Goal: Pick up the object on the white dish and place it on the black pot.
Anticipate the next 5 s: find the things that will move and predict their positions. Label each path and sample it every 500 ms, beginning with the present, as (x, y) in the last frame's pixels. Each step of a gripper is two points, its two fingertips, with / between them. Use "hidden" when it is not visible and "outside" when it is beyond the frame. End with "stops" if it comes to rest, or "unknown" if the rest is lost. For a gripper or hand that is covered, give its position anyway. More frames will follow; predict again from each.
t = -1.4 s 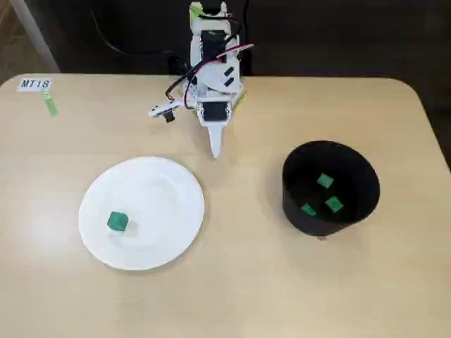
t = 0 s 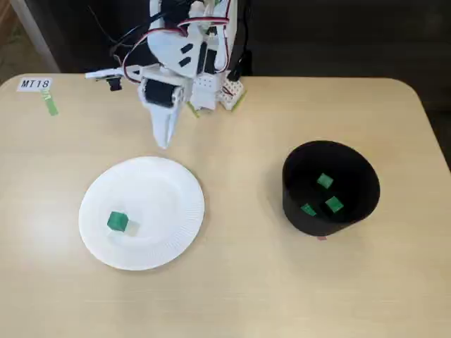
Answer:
green cube: (118, 221) (118, 221) (118, 221) (117, 220) (112, 216) (108, 212) (175, 171) (281, 144) (330, 164) (322, 182) hidden
gripper: (164, 148)/(164, 148) (139, 175)/(139, 175) (125, 192)/(113, 208) (121, 199)/(105, 223) (119, 213)/(111, 227) (106, 214)/(100, 223) (140, 169)/(135, 175) (293, 135)/(300, 140) (327, 167)/(334, 173) (317, 182)/(324, 189) (327, 183)/(354, 205)

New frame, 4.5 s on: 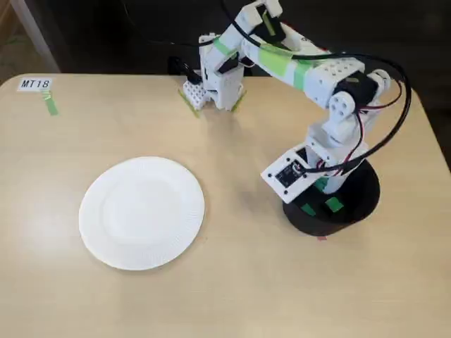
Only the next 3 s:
green cube: (322, 182) hidden (304, 187) stops
gripper: (317, 182)/(324, 189) (327, 183)/(354, 205) (330, 155)/(330, 155) (229, 55)/(229, 55) (222, 115)/(222, 115) (220, 155)/(220, 155) (218, 159)/(218, 159)

